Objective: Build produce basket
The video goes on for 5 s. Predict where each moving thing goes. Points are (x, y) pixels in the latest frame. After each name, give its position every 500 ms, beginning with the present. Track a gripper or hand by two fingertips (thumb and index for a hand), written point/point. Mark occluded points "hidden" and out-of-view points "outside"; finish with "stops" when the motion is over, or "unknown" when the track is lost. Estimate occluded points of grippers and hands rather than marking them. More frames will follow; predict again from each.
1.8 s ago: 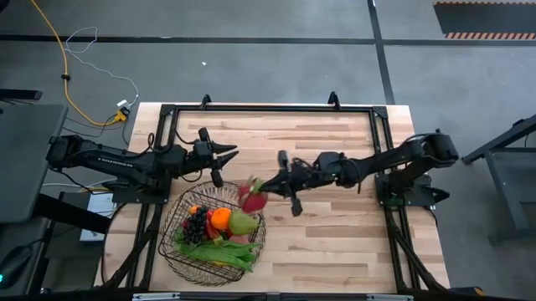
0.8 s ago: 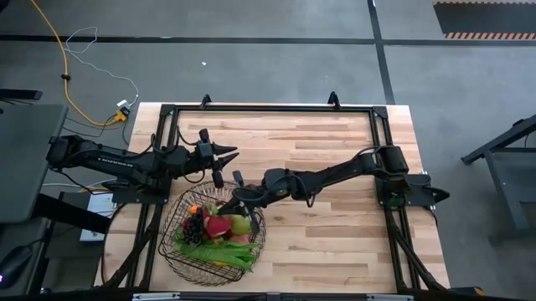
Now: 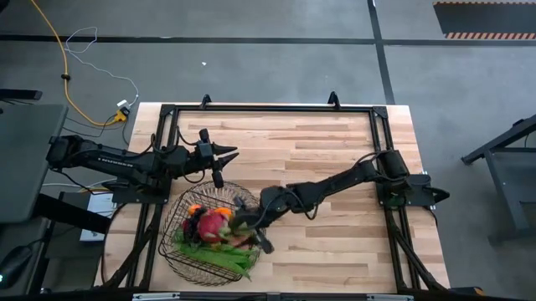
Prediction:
robot's left gripper: (237, 149)/(239, 153) (237, 149)/(239, 153) (237, 150)/(239, 154) (238, 156)/(238, 160) (233, 169)/(232, 173) (227, 165)/(226, 170) (223, 161)/(222, 166) (223, 164)/(223, 167) (219, 168)/(219, 168) (214, 167)/(214, 167) (212, 168)/(212, 168)
robot's right gripper: (232, 246)/(225, 233) (239, 239)/(233, 226) (253, 246)/(246, 233) (275, 216)/(272, 202) (291, 179)/(294, 166) (299, 164)/(301, 152) stops

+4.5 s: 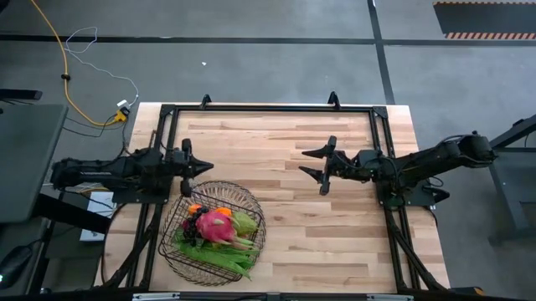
robot's right gripper: (298, 166)/(301, 154) (298, 166)/(301, 154) (302, 165)/(305, 153) (327, 160)/(327, 159) (335, 163)/(335, 163) (337, 167)/(337, 167) stops

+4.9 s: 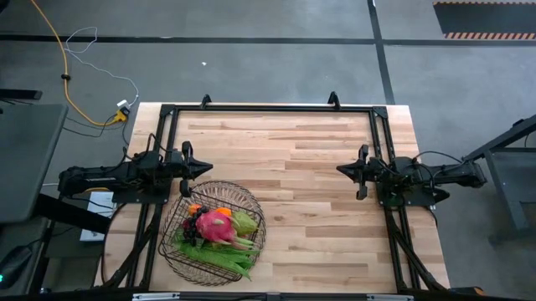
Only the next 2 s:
human hand: outside (2, 252)/(12, 252) (1, 255)/(12, 253) (1, 259)/(12, 255) (0, 263)/(12, 256)

